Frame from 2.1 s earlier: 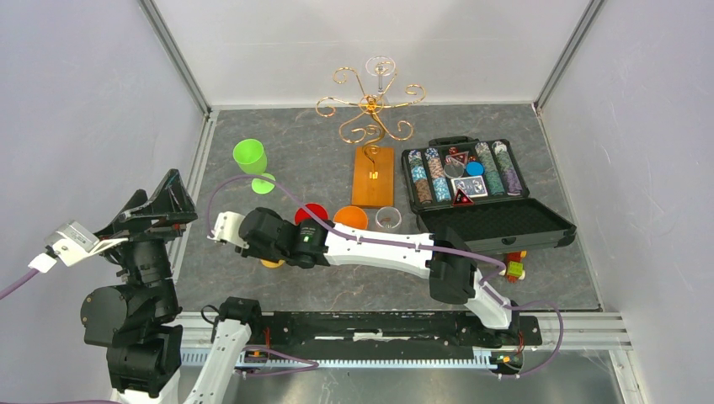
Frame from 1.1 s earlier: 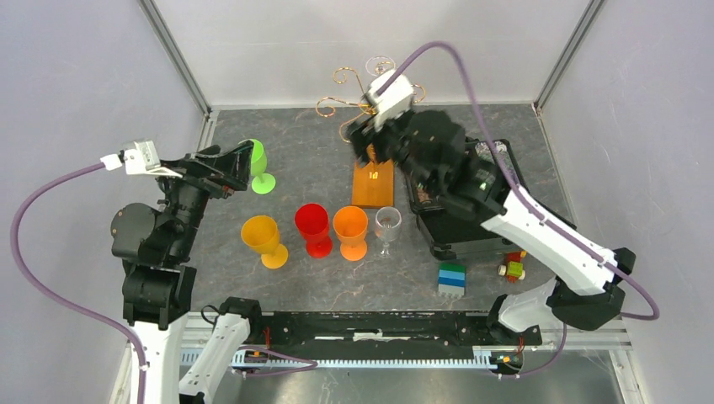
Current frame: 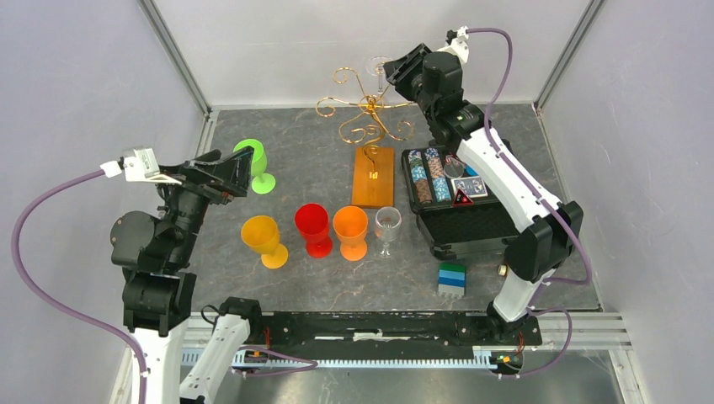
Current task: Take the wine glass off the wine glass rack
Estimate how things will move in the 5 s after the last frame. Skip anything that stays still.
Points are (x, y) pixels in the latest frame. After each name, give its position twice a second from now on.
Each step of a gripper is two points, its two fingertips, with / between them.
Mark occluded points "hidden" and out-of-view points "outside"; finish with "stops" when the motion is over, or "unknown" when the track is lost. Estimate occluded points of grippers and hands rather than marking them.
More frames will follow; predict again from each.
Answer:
clear tall wine glass: (379, 89) (379, 89) (380, 89) (381, 88) (384, 87) (389, 84) (392, 81) (396, 80) (398, 78) (385, 85) (381, 73)
robot's right gripper: (388, 64)/(397, 72) (388, 70)/(396, 78) (386, 68)/(392, 75) (388, 63)/(392, 68) (385, 62)/(388, 67) (388, 66)/(388, 66) (390, 62)/(390, 62) (399, 62)/(399, 62) (399, 60)/(399, 60) (386, 67)/(386, 67) (376, 53)/(376, 53)

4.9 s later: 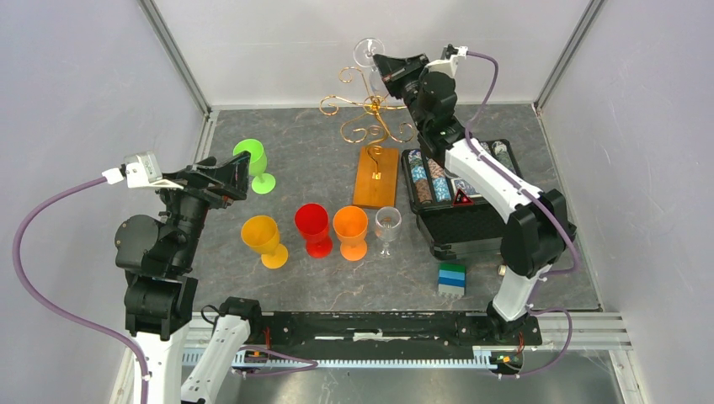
clear tall wine glass: (379, 76) (401, 54) (462, 69) (477, 114) (442, 127) (431, 128) (428, 129) (403, 122) (361, 109) (308, 110) (279, 120)
robot's left gripper: (215, 156)/(245, 150) (224, 155)/(254, 153) (278, 147)/(300, 165) (333, 145)/(344, 177) (402, 111)/(413, 160) (424, 105)/(431, 145) (437, 116)/(439, 131) (440, 126)/(440, 127) (386, 96)/(386, 97) (283, 88)/(283, 88) (254, 93)/(254, 93)
robot's right gripper: (377, 56)/(377, 56) (393, 28)/(393, 28) (469, 46)/(469, 46) (486, 99)/(486, 99) (457, 118)/(457, 118) (451, 121)/(451, 121) (450, 121)/(450, 121) (450, 119)/(447, 121) (445, 141)/(442, 139) (376, 157)/(371, 144) (351, 153)/(345, 141)

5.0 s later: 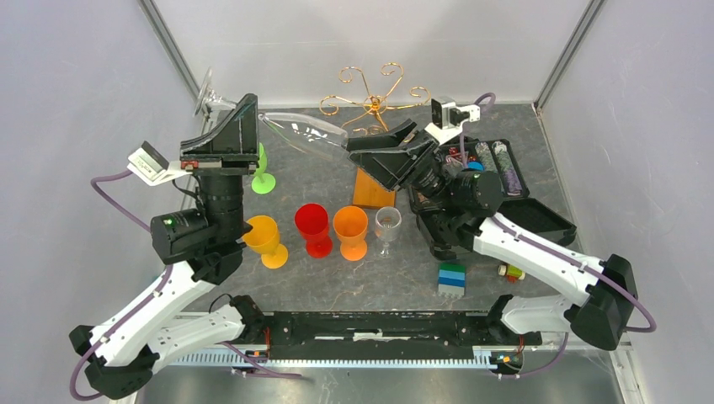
clear tall wine glass: (277, 121) (273, 124) (261, 124) (257, 117) (266, 143) (290, 175) (304, 178) (319, 181) (330, 190) (337, 198) (338, 201)
robot's left gripper: (254, 93)/(254, 94) (251, 99)/(251, 99) (232, 119)/(233, 121) (217, 148)/(230, 151) (193, 170)/(217, 162) (207, 170)/(240, 159) (233, 167)/(264, 158) stops
robot's right gripper: (349, 153)/(343, 141) (322, 146)/(321, 142) (306, 143)/(306, 143) (287, 129)/(287, 129) (275, 158)/(275, 158) (298, 182)/(298, 182) (312, 187)/(312, 187) (324, 181)/(324, 181) (332, 191)/(332, 191) (341, 200)/(341, 200) (338, 204)/(340, 197)

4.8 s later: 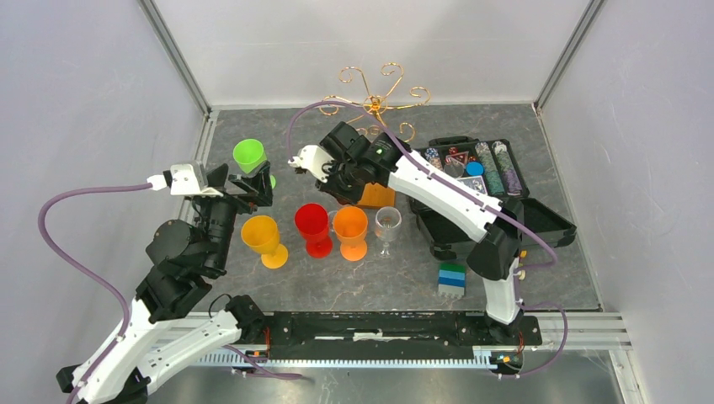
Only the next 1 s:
robot's left gripper: (230, 163)/(268, 160) (230, 164)/(268, 160) (244, 174)/(279, 170)
robot's right gripper: (341, 202)/(342, 199) (329, 199)/(334, 188) (328, 173)/(339, 154)

